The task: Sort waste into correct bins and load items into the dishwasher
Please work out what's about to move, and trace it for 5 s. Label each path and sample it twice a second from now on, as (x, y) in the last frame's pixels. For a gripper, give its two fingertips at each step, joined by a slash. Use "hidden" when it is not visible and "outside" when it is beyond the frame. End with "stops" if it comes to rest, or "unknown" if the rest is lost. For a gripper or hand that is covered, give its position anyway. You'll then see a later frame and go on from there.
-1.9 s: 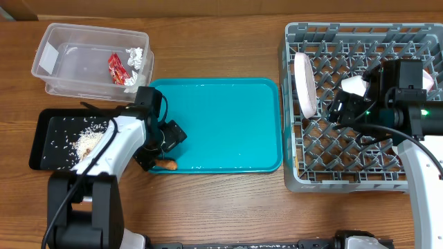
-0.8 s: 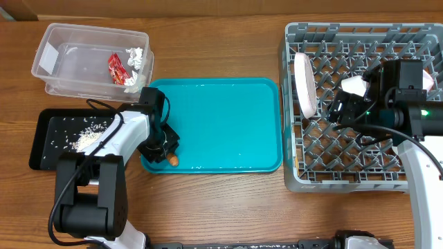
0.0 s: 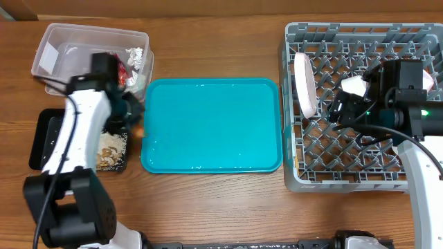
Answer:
orange carrot: (134, 125) (90, 135) (91, 142) stops
robot's left gripper: (133, 126)/(137, 123) (88, 136)/(91, 133) (88, 147)/(95, 140) (88, 127)/(102, 111) (144, 144)/(175, 138) (144, 155)/(178, 151) (126, 159)/(163, 154) (126, 166)/(163, 160) stops
robot's right gripper: (327, 110)/(357, 120) (327, 110)/(357, 120) (328, 111)/(359, 121) (325, 103)/(357, 113) (278, 121)/(310, 124) (286, 126)/(319, 129) (307, 148)/(342, 148) (307, 149)/(343, 150) (310, 151)/(346, 152) (321, 152)/(361, 148) (310, 142)/(347, 134)

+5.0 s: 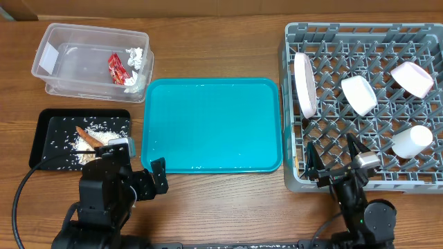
robot's left gripper: (126, 166)/(163, 161) (126, 166)/(163, 161) (126, 166)/(163, 161) (125, 166)/(162, 161) (126, 159)/(161, 155) (126, 145)/(163, 146) stops

